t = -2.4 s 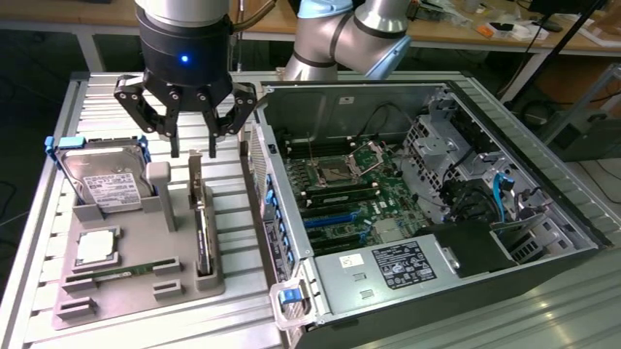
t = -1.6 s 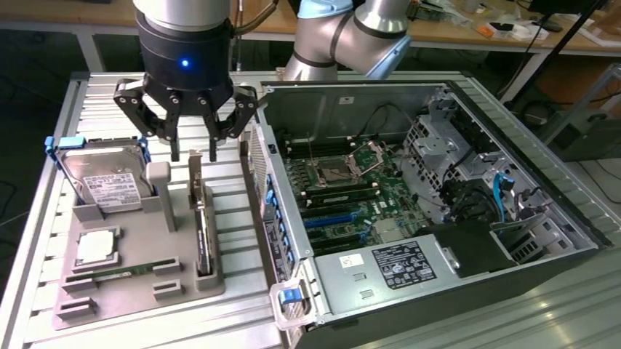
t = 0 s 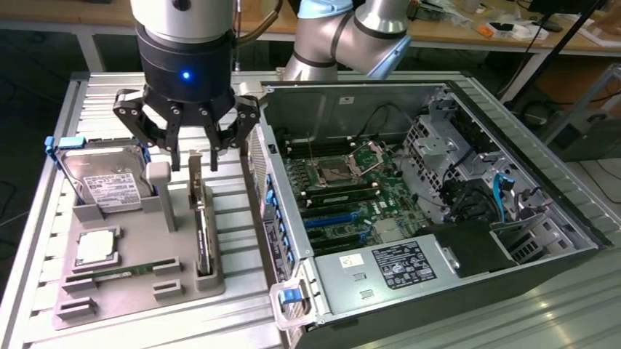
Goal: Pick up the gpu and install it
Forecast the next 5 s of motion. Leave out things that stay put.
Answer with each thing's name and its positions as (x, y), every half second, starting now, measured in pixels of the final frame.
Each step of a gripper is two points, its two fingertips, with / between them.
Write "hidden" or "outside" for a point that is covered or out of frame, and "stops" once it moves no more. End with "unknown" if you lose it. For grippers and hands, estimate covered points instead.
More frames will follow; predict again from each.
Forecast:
gripper: (212, 164)/(179, 165) (213, 169)/(179, 169) (213, 172)/(179, 173) (213, 175)/(180, 176) (214, 178)/(180, 179) (214, 181)/(181, 182) (215, 184)/(182, 185) (216, 186)/(183, 187) (217, 188)/(184, 189) (219, 194)/(187, 195) (221, 201)/(189, 202)

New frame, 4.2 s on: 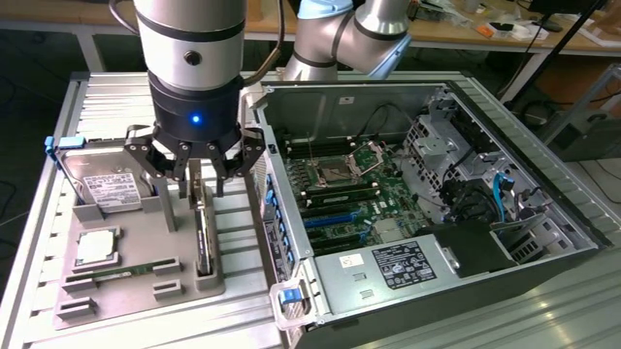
gripper: (218, 190)/(185, 191) (220, 196)/(188, 198) (222, 203)/(190, 205) (222, 206)/(191, 207) (222, 208)/(191, 209) (223, 210)/(192, 212) (223, 212)/(192, 214) (223, 214)/(193, 216) (223, 216)/(193, 218) stops

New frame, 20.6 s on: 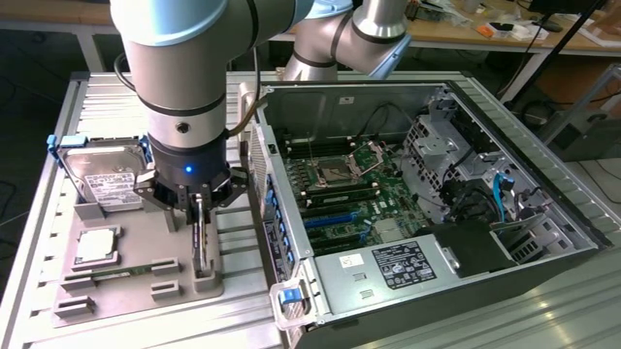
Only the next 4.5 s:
graphics card with metal bracket: (199, 219) (199, 217) (198, 215) (198, 213) (198, 211) (197, 210) (197, 208) (196, 206) stops
gripper: (206, 217)/(193, 218) (205, 216)/(193, 217) (205, 214)/(192, 215) (205, 212)/(192, 213) (205, 211)/(192, 211) (204, 209)/(191, 210) (204, 208)/(191, 209) stops

